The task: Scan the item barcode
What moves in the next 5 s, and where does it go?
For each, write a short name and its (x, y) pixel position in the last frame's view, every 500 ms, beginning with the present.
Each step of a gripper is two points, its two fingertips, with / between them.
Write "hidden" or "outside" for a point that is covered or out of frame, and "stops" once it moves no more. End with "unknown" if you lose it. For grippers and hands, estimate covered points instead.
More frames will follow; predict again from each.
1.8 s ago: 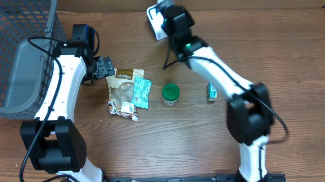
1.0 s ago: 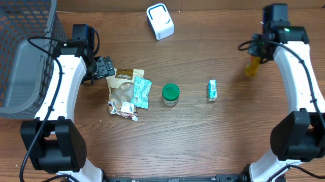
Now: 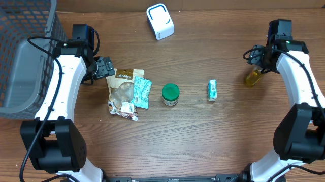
robot's right gripper: (253, 60)/(271, 65) (253, 57)/(275, 63) (240, 52)/(258, 57) (198, 68)/(219, 71) (174, 72)/(197, 75) (175, 71)/(199, 78) (175, 71)/(199, 79) (170, 76)/(194, 81) (157, 81)/(182, 82) (158, 88)/(182, 88) (160, 92)/(183, 91)

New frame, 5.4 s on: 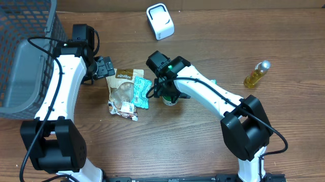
robot's right gripper: (163, 94)/(183, 94) (166, 94)/(181, 96) (168, 96)/(182, 97) (166, 101)/(189, 98) (169, 99)/(185, 99) (169, 99)/(184, 99) (163, 97)/(186, 96) (164, 98)/(186, 98) (167, 98)/(187, 98) (166, 99)/(184, 98) (169, 99)/(183, 99)

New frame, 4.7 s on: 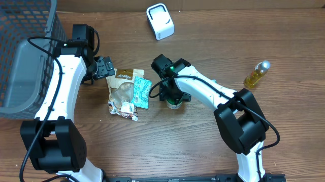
white jar with green lid: (174, 98) (174, 99) (174, 99) (174, 99) (174, 102) (174, 111) (173, 120) (173, 123) stops
robot's right gripper: (168, 99)/(183, 99) (168, 100)/(184, 99) (168, 100)/(184, 100) (168, 100)/(185, 100) (170, 101)/(183, 100) (171, 107)/(186, 109) (166, 118)/(180, 123) (166, 122)/(181, 127) (163, 122)/(178, 128) stops

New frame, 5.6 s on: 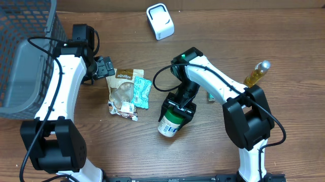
white jar with green lid: (171, 124) (171, 118) (171, 113) (172, 107) (173, 101) (176, 97) (176, 96) (176, 94) (172, 71) hidden hidden
robot's right gripper: (163, 122)/(178, 129) (165, 120)/(180, 125) (167, 115)/(181, 119) (164, 102)/(177, 106) (167, 100)/(180, 102) (170, 94)/(183, 97) (170, 94)/(183, 97) (170, 95)/(183, 98) (166, 73)/(181, 74) (160, 29)/(174, 29) (157, 4)/(171, 4)

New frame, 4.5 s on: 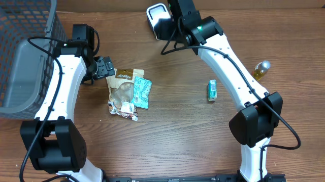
white jar with green lid: hidden hidden hidden (159, 5) (159, 5) hidden hidden (229, 83) (228, 86) (229, 88) (235, 91)
robot's right gripper: (160, 31)/(174, 32) (157, 4)/(172, 4) (158, 5)/(172, 5) (157, 3)/(170, 3) (157, 9)/(170, 9) (165, 6)/(178, 5) (209, 51)/(225, 51) (226, 79)/(241, 81) (222, 86)/(236, 89) (224, 89)/(238, 91) (231, 92)/(245, 94)

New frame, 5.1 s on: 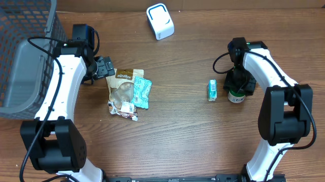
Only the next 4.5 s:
small teal box: (212, 90) (212, 90) (212, 90) (212, 90) (212, 90) (212, 90) (212, 90) (206, 91) (181, 96) (172, 102)
robot's right gripper: (231, 92)/(246, 95) (230, 93)/(247, 96) (231, 96)/(249, 99) (229, 84)/(247, 88) (223, 76)/(239, 79) (210, 78)/(226, 80) (204, 88)/(220, 88) (205, 91)/(209, 91) (174, 98)/(178, 98) (168, 102)/(174, 102)

